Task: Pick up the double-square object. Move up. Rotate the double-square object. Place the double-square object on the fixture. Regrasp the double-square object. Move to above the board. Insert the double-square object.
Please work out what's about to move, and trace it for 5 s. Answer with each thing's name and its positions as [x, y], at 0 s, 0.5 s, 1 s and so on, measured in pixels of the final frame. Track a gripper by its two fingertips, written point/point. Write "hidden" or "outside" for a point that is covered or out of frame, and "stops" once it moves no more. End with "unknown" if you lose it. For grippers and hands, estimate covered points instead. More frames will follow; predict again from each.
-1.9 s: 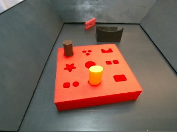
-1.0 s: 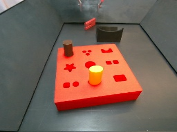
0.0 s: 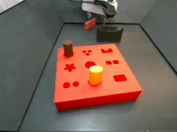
red double-square slotted block: [90, 24] [93, 25] [94, 25] [94, 24] [91, 19] [87, 13] [80, 13] [72, 12] [71, 11] [70, 10] [71, 9]
gripper: [103, 26]/[91, 23] [100, 25]/[94, 24] [100, 24]/[94, 23] [100, 24]/[95, 23] [101, 16]/[95, 15] [94, 14]/[88, 12] [84, 14]/[78, 13] [83, 14]/[77, 12] [82, 14]/[78, 12] [81, 14]/[80, 11] [80, 14]/[81, 11]

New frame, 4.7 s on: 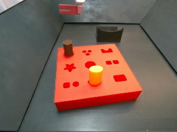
red double-square slotted block: [70, 9] [72, 8] [73, 8] [75, 7] [78, 7] [79, 7] [80, 14] [80, 20] [80, 23] [80, 26] [80, 27]
gripper: [81, 14]/[80, 11] [79, 14]/[81, 12] [78, 14]/[82, 12] [77, 14]/[83, 12] [77, 13]/[84, 13] [77, 13]/[84, 13] [76, 20]/[83, 21] [77, 30]/[84, 30] [74, 31]/[88, 31] [73, 22]/[88, 22] [72, 13]/[88, 13]

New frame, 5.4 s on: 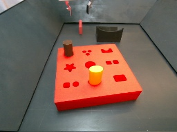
gripper: [72, 16]/[87, 14] [73, 17]/[86, 13] [76, 18]/[84, 13] [78, 18]/[82, 12] [81, 18]/[79, 12] [84, 18]/[76, 12] [86, 17]/[74, 13] [87, 16]/[73, 14] [88, 15]/[72, 14] [88, 20]/[72, 19] [87, 29]/[73, 28]

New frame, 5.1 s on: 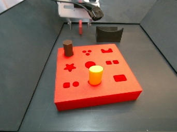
red double-square slotted block: [80, 27] [80, 27] [80, 19] [80, 10] [79, 1] [83, 2] [90, 6] [99, 10] [105, 9] [109, 3] [110, 4]
gripper: [87, 31]/[73, 30] [84, 34]/[78, 34] [84, 26]/[77, 26] [84, 19]/[77, 18] [84, 6]/[76, 6] [85, 4]/[77, 4] [95, 13]/[87, 13] [103, 18]/[95, 18] [113, 14]/[105, 14] [118, 4]/[109, 5] [117, 3]/[109, 4]

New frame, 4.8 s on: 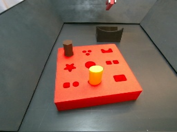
red double-square slotted block: [110, 3] [109, 6] [108, 21] [109, 23] [109, 25] [110, 27] stops
gripper: [117, 3]/[109, 4] [117, 6]/[108, 6] [115, 21]/[107, 21] [115, 25]/[107, 24] [121, 25]/[103, 24] [124, 12]/[105, 12] [126, 2]/[106, 0] [127, 1]/outside [127, 2]/outside [125, 1]/outside outside

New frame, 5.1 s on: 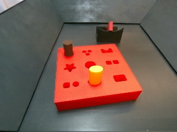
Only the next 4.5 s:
red double-square slotted block: [110, 27] [110, 27] [110, 27] [110, 27] [110, 27] [110, 27] [109, 24] [109, 20] [110, 10] [111, 0]
gripper: outside outside outside [120, 7]/[102, 5] [117, 19]/[101, 19] [116, 28]/[100, 28] [117, 30]/[101, 30] [113, 23]/[106, 23] [114, 11]/[107, 11] outside

